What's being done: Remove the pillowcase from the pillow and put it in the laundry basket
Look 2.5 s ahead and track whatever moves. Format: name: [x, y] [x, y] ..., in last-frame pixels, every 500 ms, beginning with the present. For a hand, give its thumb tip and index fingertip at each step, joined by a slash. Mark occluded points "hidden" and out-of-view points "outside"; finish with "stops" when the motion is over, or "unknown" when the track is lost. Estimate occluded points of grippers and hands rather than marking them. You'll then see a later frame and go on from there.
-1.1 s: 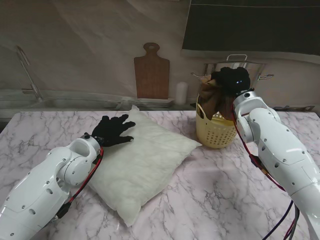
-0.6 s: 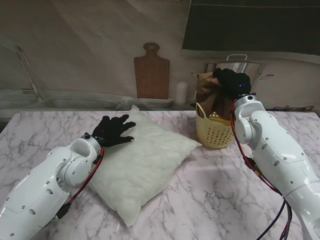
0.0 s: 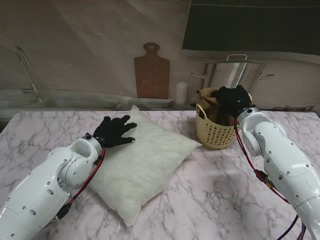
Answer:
brown pillowcase: [218, 106] [220, 110] [222, 112] stops
left robot hand: [134, 140]/[137, 125] [134, 140]/[137, 125] [133, 140]/[136, 124] [133, 124]/[134, 108] [136, 123]/[136, 107] [140, 131]/[139, 116]
right robot hand: [218, 104]/[210, 95] [222, 116]/[211, 102] [218, 122]/[214, 104] [210, 121]/[209, 97] [196, 131]/[197, 106] [183, 146]/[186, 123]

